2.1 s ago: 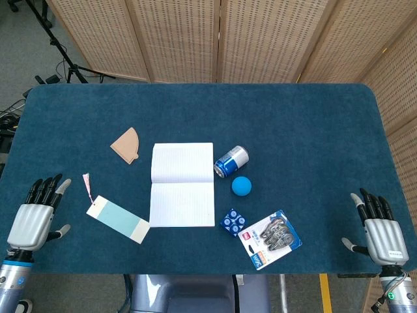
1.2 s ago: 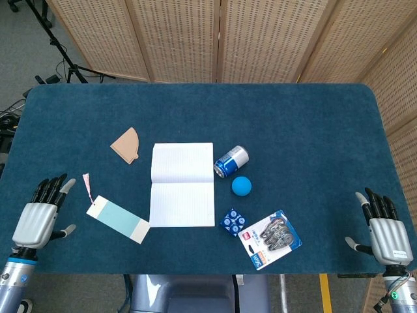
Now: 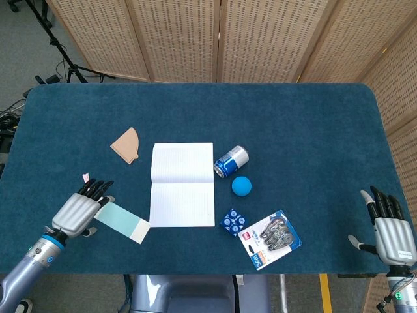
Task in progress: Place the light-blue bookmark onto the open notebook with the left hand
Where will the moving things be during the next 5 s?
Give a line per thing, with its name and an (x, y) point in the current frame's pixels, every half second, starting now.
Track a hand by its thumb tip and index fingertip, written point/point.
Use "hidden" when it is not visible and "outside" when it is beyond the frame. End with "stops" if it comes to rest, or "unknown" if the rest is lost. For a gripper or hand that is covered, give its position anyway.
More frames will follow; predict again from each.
left robot hand: (96, 229)/(114, 199) (101, 232)/(118, 203) (106, 231)/(124, 204) (110, 232)/(127, 205) (111, 233)/(128, 206) (112, 233)/(129, 207) stops

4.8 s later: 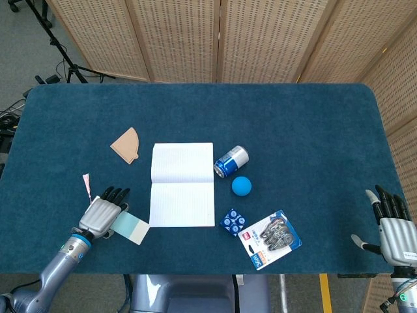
light-blue bookmark with pink tassel: (117, 218) (115, 215) (115, 210) (113, 207) (111, 205) (119, 207) (145, 204) (161, 203) (164, 200) (169, 201) (171, 198)
left robot hand: (113, 231)/(127, 209) (113, 228)/(127, 206) (115, 224)/(128, 202) (110, 220)/(124, 197) (107, 218)/(121, 194) (119, 221)/(129, 196) (144, 217)/(152, 192) (160, 215)/(167, 191) (165, 213)/(169, 188) (169, 213)/(175, 190) (172, 211)/(175, 187)
right robot hand: (352, 235)/(366, 190) (352, 235)/(367, 190) (353, 235)/(367, 190) (353, 235)/(367, 190) (352, 235)/(366, 190) (352, 235)/(367, 190) (354, 235)/(369, 190) (361, 234)/(379, 188) stops

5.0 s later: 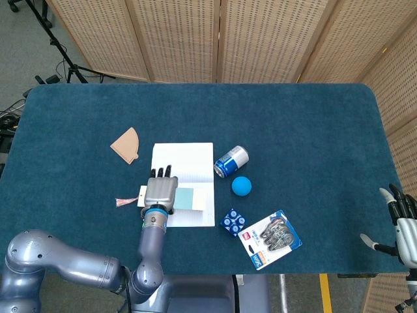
light-blue bookmark with pink tassel: (171, 198) (174, 197) (174, 196) (177, 195) stops
left robot hand: (172, 211)/(175, 187) (176, 209)/(178, 186) (177, 207)/(178, 185) (180, 207)/(181, 184) (181, 206)/(182, 183) (180, 205)/(181, 182) (182, 207)/(182, 179) (184, 207)/(187, 173) (172, 218)/(183, 187) (164, 226)/(177, 196) (159, 231)/(172, 201)

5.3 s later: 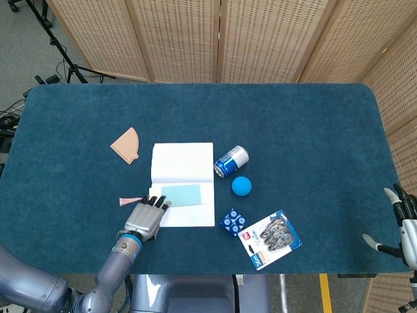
left robot hand: (157, 232)/(171, 202) (154, 230)/(167, 200) (155, 229)/(167, 199) (154, 227)/(166, 197) (153, 226)/(166, 196) (153, 225)/(166, 194) (154, 224)/(166, 193) (156, 219)/(168, 190) (158, 211)/(168, 182) (137, 210)/(146, 170) (93, 218)/(98, 181)
right robot hand: (364, 235)/(384, 188) (363, 235)/(384, 188) (362, 235)/(383, 188) (362, 235)/(383, 188) (362, 235)/(383, 188) (362, 235)/(383, 188) (362, 235)/(382, 189) (362, 235)/(382, 189) (362, 235)/(382, 189) (360, 235)/(380, 190) (358, 237)/(375, 192)

